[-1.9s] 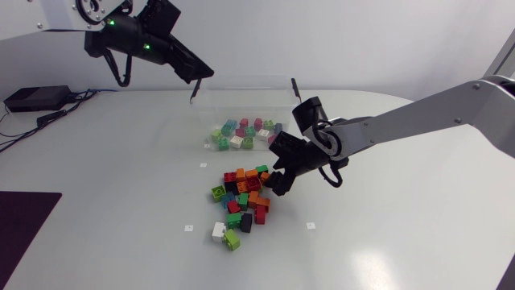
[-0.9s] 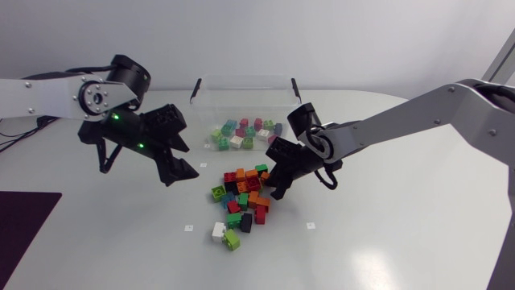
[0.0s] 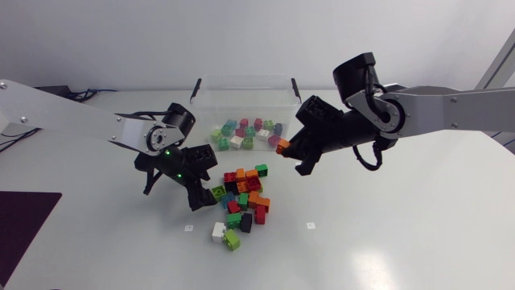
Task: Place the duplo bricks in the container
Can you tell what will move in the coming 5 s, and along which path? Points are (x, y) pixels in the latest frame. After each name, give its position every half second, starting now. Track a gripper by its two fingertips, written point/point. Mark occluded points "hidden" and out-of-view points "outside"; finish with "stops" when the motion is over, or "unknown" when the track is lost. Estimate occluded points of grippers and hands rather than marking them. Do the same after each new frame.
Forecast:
orange duplo brick: (283, 147) (290, 119) (285, 95) (277, 87) (267, 83) (264, 94) (260, 137) stops
lime green duplo brick: (218, 193) (219, 193) hidden (196, 173) (189, 168) (192, 163) (201, 115) (217, 104) (237, 114) (252, 139) (252, 139)
black duplo brick: (231, 187) (231, 187) (229, 188) (214, 170) (206, 160) (208, 155) (218, 104) (231, 95) (249, 107) (264, 138) (265, 142)
robot's left gripper: (209, 182)/(216, 208) (217, 181)/(224, 207) (225, 189)/(227, 201) (209, 171)/(211, 181) (200, 160)/(203, 170) (201, 168)/(204, 178) (211, 98)/(215, 108) (226, 83)/(230, 91) (232, 78)/(242, 100) (215, 75)/(226, 104) (201, 153)/(203, 187)
robot's right gripper: (282, 157)/(286, 151) (290, 128)/(294, 122) (281, 102)/(286, 97) (274, 94)/(279, 90) (263, 89)/(267, 85) (258, 97)/(270, 87) (260, 100)/(281, 84) (273, 137)/(293, 116) (276, 149)/(295, 127) (278, 170)/(294, 147) (274, 201)/(283, 175)

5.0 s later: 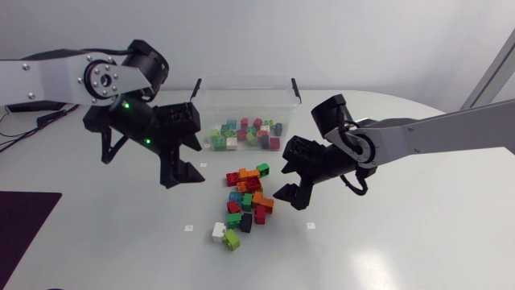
orange duplo brick: (267, 205) (267, 205) (266, 204) (278, 194) (286, 152) (281, 120) (275, 88) (272, 112) (272, 135) (272, 135) hidden
white duplo brick: (219, 232) (219, 232) (219, 232) (218, 235) (212, 230) (216, 185) (220, 140) (226, 101) (231, 76) hidden hidden
robot's left gripper: (201, 153)/(203, 187) (206, 202)/(201, 239) (220, 223)/(212, 260) (223, 238)/(219, 256) (216, 232)/(214, 245) (213, 195)/(212, 208) (224, 143)/(225, 155) (230, 104)/(234, 113) (234, 79)/(240, 86) (232, 75)/(244, 86) (222, 73)/(238, 90)
robot's right gripper: (274, 201)/(283, 175) (270, 216)/(276, 194) (264, 212)/(266, 206) (275, 203)/(277, 196) (281, 162)/(284, 155) (275, 115)/(279, 110) (270, 96)/(275, 91) (264, 95)/(277, 84) (268, 100)/(288, 84) (278, 151)/(294, 129) (272, 183)/(280, 158)

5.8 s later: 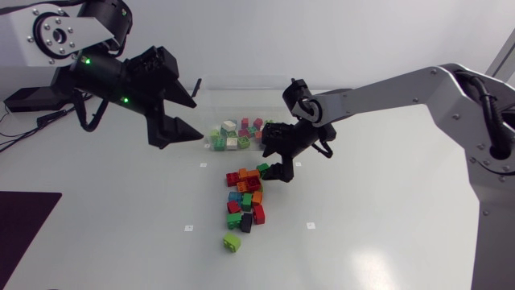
green duplo brick: (263, 170) (265, 172) (269, 176) (283, 178) (287, 147) (285, 115) (282, 97) (280, 82) (278, 62) (266, 63) (260, 109)
lime green duplo brick: (232, 242) (232, 242) (232, 242) (232, 242) (232, 242) (232, 242) (233, 242) (234, 244) (234, 244) (219, 228) (217, 153)
robot's left gripper: (197, 109)/(203, 143) (195, 150)/(194, 186) (201, 162)/(196, 200) (207, 175)/(200, 214) (217, 214)/(204, 254) (230, 238)/(215, 275) (236, 236)/(222, 271) (240, 234)/(230, 263) (236, 243)/(233, 256) (221, 227)/(217, 241) (219, 159)/(221, 171)
robot's right gripper: (263, 184)/(264, 159) (260, 187)/(259, 167) (264, 185)/(263, 176) (276, 190)/(276, 184) (284, 158)/(284, 150) (276, 116)/(278, 109) (274, 99)/(276, 91) (273, 84)/(276, 77) (269, 64)/(273, 58) (259, 65)/(263, 60) (252, 78)/(265, 64)

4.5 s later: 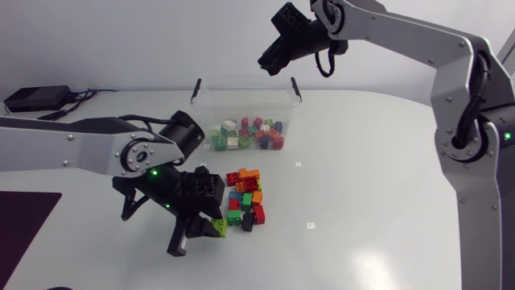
green duplo brick: (266, 63) (260, 109) (255, 126) stops
lime green duplo brick: (219, 228) (217, 153) (221, 98) (225, 82) (233, 97) (242, 128) (244, 135) stops
robot's left gripper: (221, 227)/(217, 241) (219, 159)/(221, 171) (221, 88)/(227, 96) (222, 76)/(229, 82) (227, 78)/(243, 89) (208, 91)/(224, 114) (196, 147)/(203, 179) (201, 178)/(203, 214) (213, 198)/(211, 234) (225, 207)/(221, 243) (230, 212)/(226, 247)
robot's right gripper: (259, 65)/(263, 60) (252, 78)/(265, 64) (263, 96)/(279, 77) (276, 137)/(290, 115) (278, 163)/(288, 138) (274, 209)/(277, 179) (272, 233)/(271, 202) (269, 230)/(267, 201) (265, 225)/(263, 204) (263, 226)/(261, 213) (268, 237)/(265, 225)

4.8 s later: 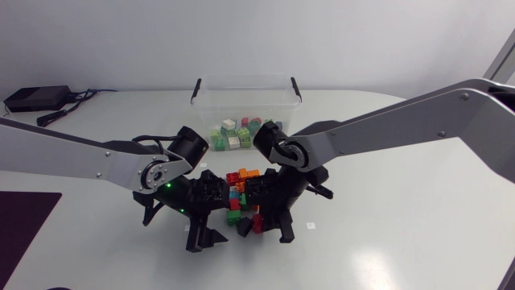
lime green duplo brick: (244, 135) (244, 135) (244, 135) (244, 135) (244, 135) (244, 135) (244, 135) (244, 135) (246, 133) (253, 137) (255, 138)
red duplo brick: (257, 223) (268, 212) (276, 193) (281, 151) (275, 111) (268, 89) (266, 115) (274, 128) stops
green duplo brick: (233, 217) (233, 217) (233, 217) (229, 214) (219, 186) (225, 124) (227, 96) (233, 82) (235, 109) (236, 125) (236, 126)
robot's left gripper: (230, 211)/(225, 246) (234, 211)/(230, 245) (236, 217)/(234, 236) (230, 217)/(229, 227) (220, 191)/(220, 200) (225, 127)/(228, 135) (225, 98)/(230, 104) (233, 86)/(238, 92) (235, 81)/(241, 87) (227, 79)/(244, 94) (211, 94)/(226, 117)
robot's right gripper: (264, 234)/(262, 222) (271, 234)/(269, 222) (287, 210)/(286, 198) (284, 163)/(285, 152) (274, 122)/(278, 114) (266, 98)/(272, 91) (260, 91)/(272, 79) (270, 108)/(289, 87) (276, 154)/(292, 129) (269, 175)/(280, 146) (264, 210)/(268, 181)

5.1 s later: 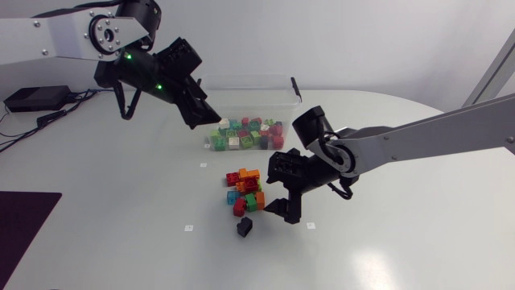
orange duplo brick: (260, 201) (260, 201) (258, 199) (256, 202) (271, 190) (282, 177) (287, 172) (286, 163) (282, 145) (281, 113) (272, 92)
red duplo brick: (239, 207) (239, 207) (238, 208) (236, 208) (235, 209) (235, 209) (234, 208) (234, 208) (235, 211) (229, 213) (214, 186)
robot's left gripper: (207, 100)/(221, 125) (196, 132)/(203, 164) (199, 158)/(202, 191) (204, 176)/(205, 210) (214, 194)/(212, 227) (224, 208)/(220, 240) (232, 207)/(228, 237) (237, 198)/(234, 227) (237, 209)/(235, 228) (230, 220)/(229, 232) (212, 187)/(212, 199)
robot's right gripper: (264, 215)/(268, 186) (263, 223)/(265, 199) (259, 215)/(259, 197) (258, 213)/(258, 206) (272, 204)/(273, 198) (285, 187)/(285, 180) (289, 182)/(290, 175) (287, 172)/(288, 165) (283, 155)/(284, 148) (281, 122)/(283, 116) (269, 98)/(273, 93)

